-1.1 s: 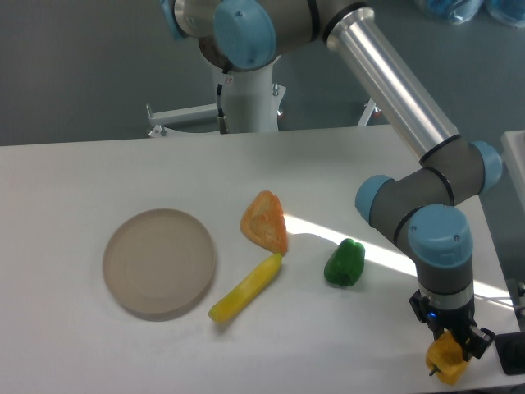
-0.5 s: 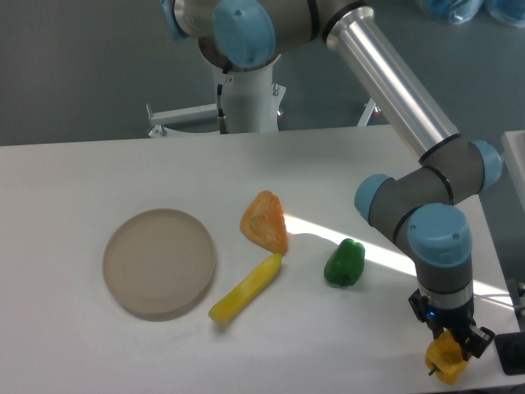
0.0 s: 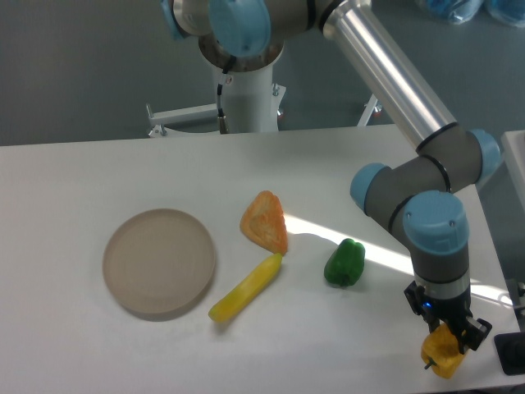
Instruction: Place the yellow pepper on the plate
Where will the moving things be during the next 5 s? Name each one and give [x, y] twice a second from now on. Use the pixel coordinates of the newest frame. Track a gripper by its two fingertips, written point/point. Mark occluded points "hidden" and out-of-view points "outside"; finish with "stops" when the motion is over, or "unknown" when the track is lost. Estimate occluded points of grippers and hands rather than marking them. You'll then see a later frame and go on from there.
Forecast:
yellow pepper: [443, 351] [404, 322] [325, 266] [233, 243] [200, 250] [170, 256] [168, 254] stops
gripper: [466, 353]/[445, 339] [432, 330]/[410, 318] [346, 249]/[324, 240] [237, 234]/[217, 227] [194, 255]/[175, 249] [182, 250]/[165, 242] [179, 250]/[164, 241] [177, 250]/[161, 240] [185, 253]/[155, 236] [188, 252]/[151, 232] [248, 243]/[203, 228]

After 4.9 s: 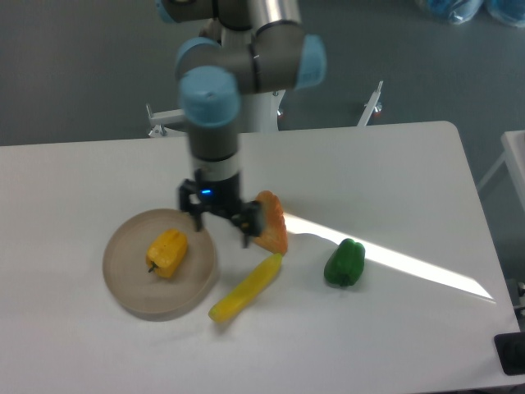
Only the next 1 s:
gripper: [237, 242]/[194, 227] [352, 233]/[306, 219] [401, 240]/[355, 220]

